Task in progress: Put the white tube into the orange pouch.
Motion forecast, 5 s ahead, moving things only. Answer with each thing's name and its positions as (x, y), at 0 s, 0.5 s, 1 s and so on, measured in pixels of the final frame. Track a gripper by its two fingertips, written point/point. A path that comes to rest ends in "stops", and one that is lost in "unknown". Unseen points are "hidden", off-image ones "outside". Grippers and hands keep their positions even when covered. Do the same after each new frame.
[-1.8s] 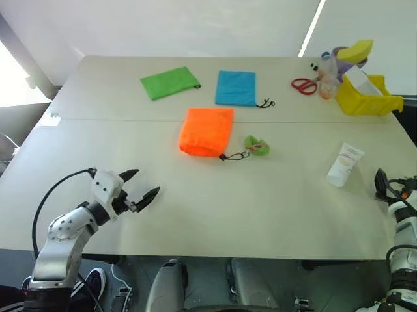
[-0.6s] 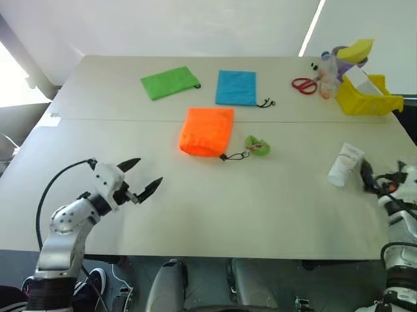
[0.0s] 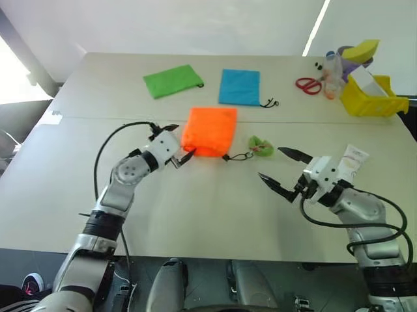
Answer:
orange drawstring pouch: (210, 132) (210, 132) (201, 140) (193, 148) (186, 156) stops
white tube: (348, 167) (347, 166) (347, 166) (347, 166) (348, 166) (346, 165) (343, 164) (344, 163) (345, 162) (343, 159) (314, 163)
green plush keychain: (261, 147) (261, 147) (252, 150) (244, 154) (239, 157) (238, 156) stops
left gripper: (180, 125)/(196, 149) (190, 124)/(201, 146) (186, 141)/(195, 156) (182, 157)/(190, 166) (180, 174)/(186, 176) (182, 174)/(188, 177) (184, 174)/(190, 177) (186, 174)/(191, 177) (187, 174)/(192, 177) stops
right gripper: (258, 173)/(277, 148) (258, 169)/(279, 145) (259, 168)/(279, 144) (259, 166)/(280, 143) (261, 166)/(280, 142) (294, 167)/(321, 156) (326, 168)/(362, 170) (329, 167)/(360, 166) (332, 168)/(360, 163) (332, 169)/(357, 160) (304, 173)/(328, 162)

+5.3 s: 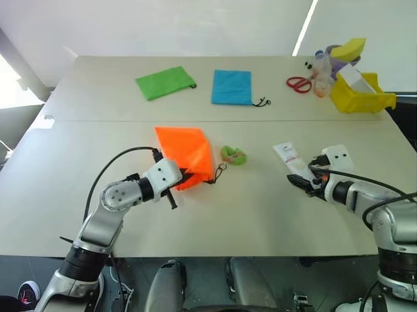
orange drawstring pouch: (186, 157) (186, 157) (186, 157) (189, 156) (186, 155) (186, 152) (184, 151) (186, 148) (186, 146) (183, 146) (179, 147)
white tube: (297, 166) (298, 166) (290, 171) (252, 192) (221, 198) (212, 183) (211, 174) (197, 166) (197, 162) (191, 159) (184, 157)
left gripper: (189, 170)/(194, 174) (190, 174)/(195, 177) (189, 174)/(194, 178) (187, 173)/(192, 176) (183, 171)/(189, 175) (179, 172)/(184, 175) (183, 162)/(190, 165) (187, 166)/(194, 169) (187, 167)/(194, 170) (182, 168)/(188, 171) (178, 169)/(184, 172)
right gripper: (287, 176)/(311, 163) (296, 187)/(317, 170) (293, 190)/(309, 177) (265, 214)/(278, 198) (234, 219)/(246, 202) (219, 201)/(233, 187) (222, 191)/(233, 178) (204, 184)/(216, 168) (207, 181)/(218, 166) (195, 179)/(207, 164) (187, 176)/(199, 161)

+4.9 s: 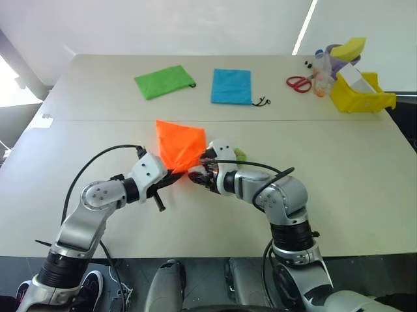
orange drawstring pouch: (180, 146) (176, 149) (173, 147) (174, 148) (175, 149) (175, 150) (175, 152) stops
white tube: (186, 157) (179, 157) (177, 156) (179, 159) (180, 161) (178, 162) (177, 164) stops
green plush keychain: (234, 156) (233, 156) (231, 155) (231, 155) (226, 158) (212, 164) (212, 167) (213, 168) (215, 168) (227, 172) (242, 183)
left gripper: (179, 170)/(184, 173) (175, 168)/(181, 170) (175, 166)/(181, 170) (174, 167)/(180, 171) (175, 170)/(181, 173) (172, 171)/(178, 175) (166, 176)/(172, 179) (158, 182)/(164, 184) (161, 179)/(167, 182) (163, 177)/(169, 180) (164, 178)/(170, 181)
right gripper: (188, 175)/(201, 161) (180, 176)/(194, 162) (176, 172)/(190, 159) (177, 170)/(192, 151) (182, 175)/(197, 154) (183, 185)/(198, 164) (196, 182)/(211, 161) (204, 166)/(220, 149) (213, 170)/(219, 163) (226, 172)/(230, 169) (241, 182)/(244, 178)

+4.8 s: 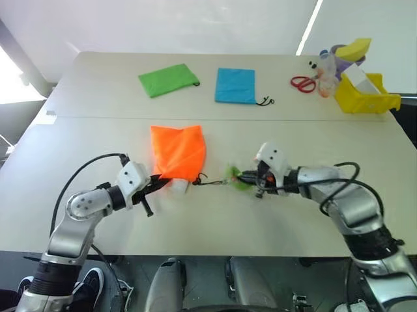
green plush keychain: (238, 179) (248, 190) (247, 188) (246, 186) (246, 185) (246, 185) (245, 184) (243, 184) hidden hidden hidden
left gripper: (166, 175)/(172, 179) (161, 182)/(167, 185) (169, 181)/(177, 198) (174, 163)/(180, 182) (171, 166)/(177, 187) (165, 172)/(172, 193) (164, 167)/(170, 182) (166, 171)/(170, 177) (167, 170)/(171, 176) (166, 165)/(171, 171) (163, 152)/(170, 158)
right gripper: (237, 177)/(240, 174) (247, 190)/(250, 185) (245, 188)/(248, 183) (244, 185)/(247, 181) (241, 186)/(246, 176) (238, 181)/(244, 166) (224, 184)/(230, 167) (203, 201)/(207, 184) (200, 198)/(204, 181) (207, 193)/(212, 176) (209, 192)/(214, 176)

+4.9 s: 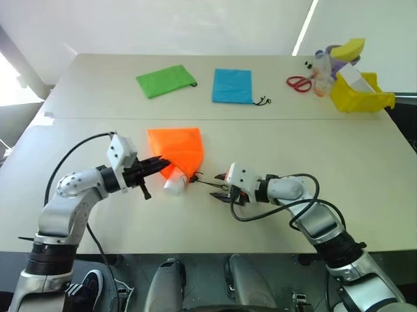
orange drawstring pouch: (177, 151) (172, 145) (170, 142) (170, 147) (170, 149) (167, 148) (170, 155) (172, 161) (174, 163) (176, 164) (177, 164)
white tube: (181, 166) (174, 155) (171, 150) (173, 157) (173, 159) (171, 150) (174, 163) (176, 172) (177, 175) (179, 175) (180, 175)
green plush keychain: hidden hidden (224, 173) (225, 172) (227, 162) (232, 129) (238, 150) (241, 168) (247, 185) (253, 195) (248, 189)
left gripper: (164, 157)/(171, 162) (158, 135)/(164, 141) (154, 127)/(160, 132) (156, 138)/(161, 143) (156, 143)/(160, 147) (151, 138)/(156, 142) (158, 164)/(163, 167) (165, 181)/(170, 188) (167, 174)/(174, 190) (179, 160)/(185, 180) (203, 158)/(204, 181)
right gripper: (209, 194)/(214, 177) (209, 186)/(214, 170) (212, 180)/(217, 167) (218, 179)/(222, 169) (223, 169)/(227, 162) (226, 135)/(230, 128) (232, 154)/(236, 148) (236, 172)/(240, 167) (242, 190)/(246, 185) (250, 202)/(253, 196) (245, 196)/(248, 191)

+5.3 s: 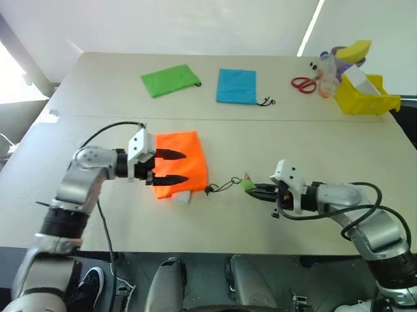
orange drawstring pouch: (177, 164) (177, 163) (178, 160) (178, 157) (179, 156) (182, 156) stops
white tube: (180, 175) (180, 174) (180, 169) (179, 164) (179, 161) (180, 161) (182, 161) hidden hidden hidden hidden
green plush keychain: (248, 184) (247, 184) (247, 184) (247, 183) (251, 185) (258, 190) (265, 189) (260, 177) (255, 166) (256, 164) (257, 162)
left gripper: (187, 156)/(189, 178) (191, 193)/(192, 200) (188, 197)/(189, 201) (184, 190)/(186, 192) (180, 180)/(182, 183) (184, 172)/(186, 175) (197, 156)/(198, 160) (212, 159)/(210, 171) (227, 162)/(222, 183) (224, 163)/(214, 188) (225, 166)/(222, 178)
right gripper: (245, 191)/(248, 185) (244, 191)/(247, 185) (244, 191)/(247, 185) (245, 190)/(248, 184) (249, 193)/(252, 186) (258, 198)/(261, 191) (264, 197)/(267, 190) (258, 185)/(262, 178) (253, 173)/(257, 167) (255, 172)/(259, 166) (255, 170)/(259, 164)

